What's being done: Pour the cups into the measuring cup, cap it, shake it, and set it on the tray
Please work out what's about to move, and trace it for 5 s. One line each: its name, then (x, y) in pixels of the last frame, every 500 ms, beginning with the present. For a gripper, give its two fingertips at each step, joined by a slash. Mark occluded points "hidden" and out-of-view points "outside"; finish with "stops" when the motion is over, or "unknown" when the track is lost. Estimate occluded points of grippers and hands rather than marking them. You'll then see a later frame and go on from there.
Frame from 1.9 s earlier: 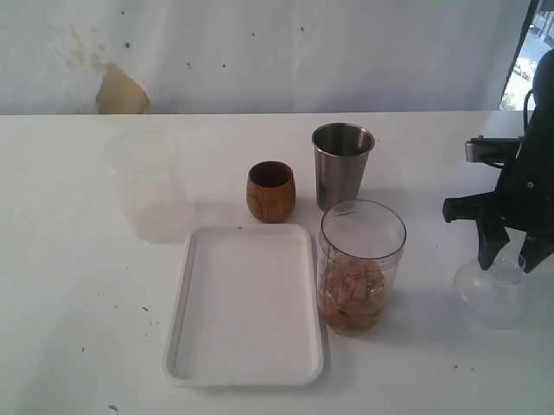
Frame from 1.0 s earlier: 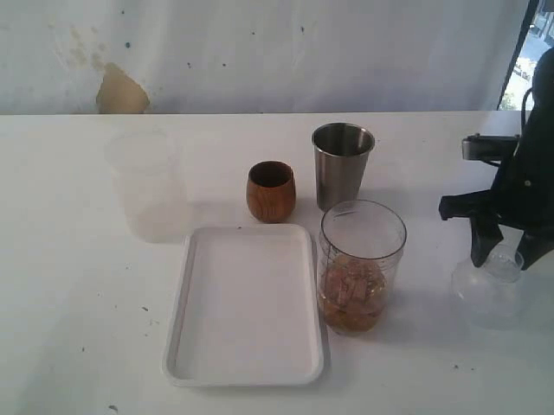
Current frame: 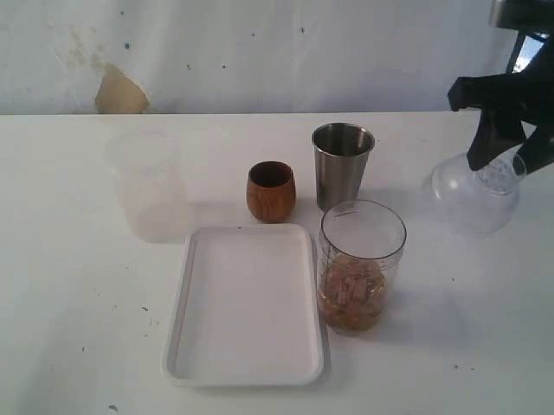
clear domed shaker lid: (474, 192) (411, 200) (382, 212) (378, 219) (375, 217) (373, 214) (370, 214) (369, 214) (368, 214) (364, 214) (363, 213)
robot's right gripper: (469, 169)/(512, 174) (408, 167)/(452, 169) (375, 183)/(419, 184) (370, 194)/(414, 195) (369, 193)/(412, 194) (363, 182)/(406, 184) (359, 180)/(401, 182) (357, 180)/(398, 182) (357, 182)/(398, 184) (350, 181)/(390, 182) (343, 191)/(396, 193)

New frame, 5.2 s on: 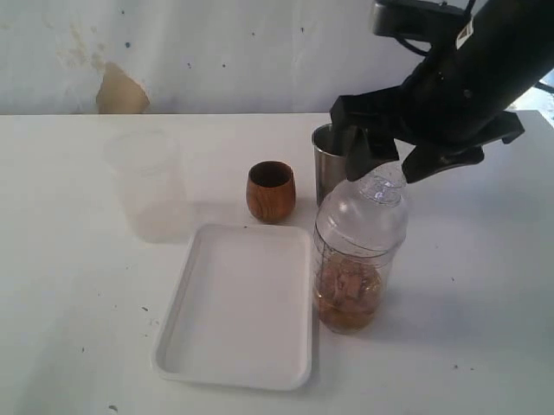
robot's right gripper: (344, 177)/(399, 180) (399, 122)/(403, 122) (361, 111)/(361, 111) (364, 174)/(364, 174) (365, 183)/(365, 183) (381, 133)/(381, 133) (366, 168)/(366, 168) (357, 187)/(357, 187) (366, 169)/(366, 169) (364, 184)/(364, 184) (357, 185)/(357, 185)

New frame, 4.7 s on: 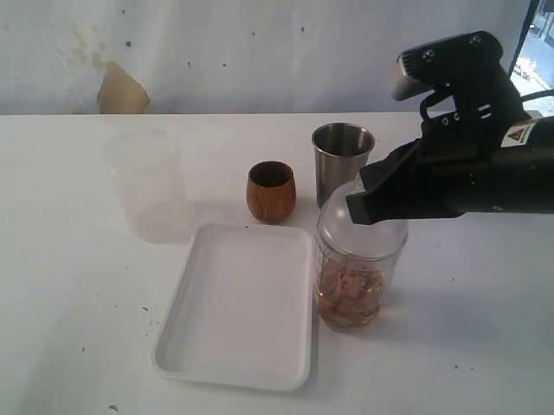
robot's right gripper: (363, 184)/(363, 184) (357, 185)/(357, 185) (361, 185)/(361, 185) (343, 189)/(343, 189) (346, 189)/(346, 189) (343, 175)/(352, 170) (313, 104)/(385, 73) (307, 127)/(398, 78) (325, 167)/(416, 125) (317, 218)/(406, 167) (312, 273)/(397, 225)

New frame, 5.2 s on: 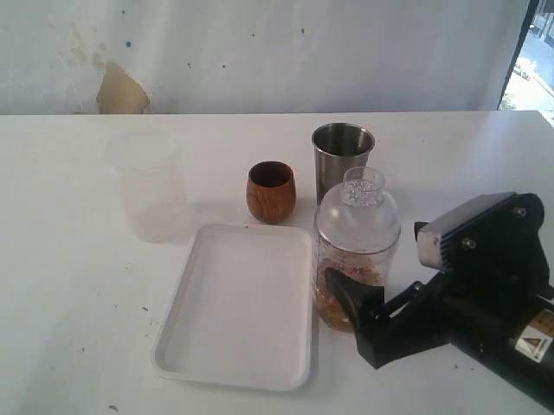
clear domed shaker lid: (358, 214) (358, 214) (358, 214) (358, 212) (358, 210) (358, 207) (360, 185) (357, 94) (333, 39) (343, 48) (337, 48)
clear measuring cup: (353, 266) (353, 266) (353, 266) (353, 265) (352, 263) (352, 261) (352, 244) (347, 174) (331, 142) (339, 151) (332, 150)
robot's right gripper: (324, 284)/(409, 238) (315, 299)/(395, 255) (293, 277)/(370, 245) (295, 256)/(374, 232) (296, 265)/(374, 244) (296, 263)/(374, 242) (303, 260)/(368, 242) (285, 156)/(359, 133) (241, 163)/(311, 123) (263, 166)/(332, 131) (253, 150)/(326, 120)

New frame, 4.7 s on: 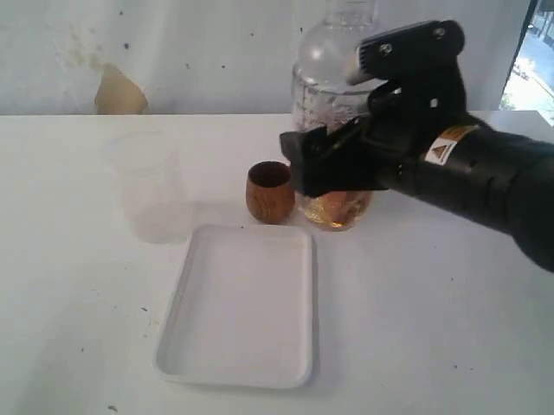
clear domed shaker lid: (342, 47) (333, 48) (315, 103) (333, 70) (352, 37) (327, 69) (369, 55) (345, 63) (311, 72) (321, 52) (328, 27)
clear measuring cup: (337, 149) (327, 151) (317, 204) (331, 172) (345, 140) (325, 174) (357, 158) (339, 166) (314, 177) (322, 158) (324, 135)
robot's right gripper: (274, 149)/(346, 124) (257, 163)/(328, 135) (259, 197)/(328, 166) (267, 167)/(338, 139) (279, 126)/(354, 99) (299, 142)/(373, 123) (287, 156)/(359, 135) (267, 161)/(339, 132) (269, 164)/(341, 136) (263, 147)/(336, 117) (263, 131)/(337, 103)

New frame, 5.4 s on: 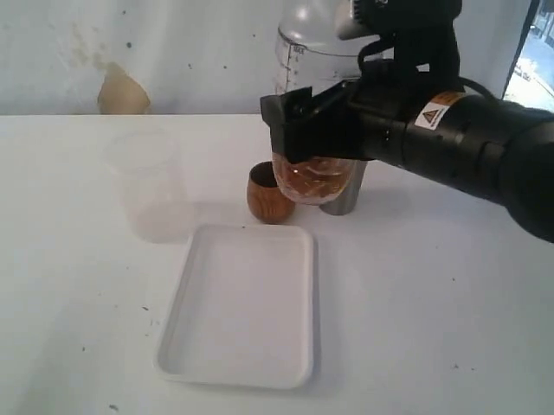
clear domed shaker lid: (325, 10) (306, 12) (251, 13) (205, 27) (188, 50) (175, 67) (176, 72) (175, 81) (174, 79) (178, 74) (176, 73)
clear measuring cup: (317, 120) (306, 117) (279, 81) (256, 78) (251, 80) (246, 80) (249, 75) (247, 74) (246, 67) (250, 58) (247, 54)
robot's right gripper: (257, 109)/(333, 91) (247, 112)/(321, 88) (222, 77)/(278, 36) (216, 92)/(250, 35) (221, 111)/(242, 53) (212, 111)/(228, 49) (227, 113)/(233, 51) (225, 106)/(225, 44) (224, 94)/(220, 32) (232, 89)/(226, 27) (230, 85)/(220, 24)

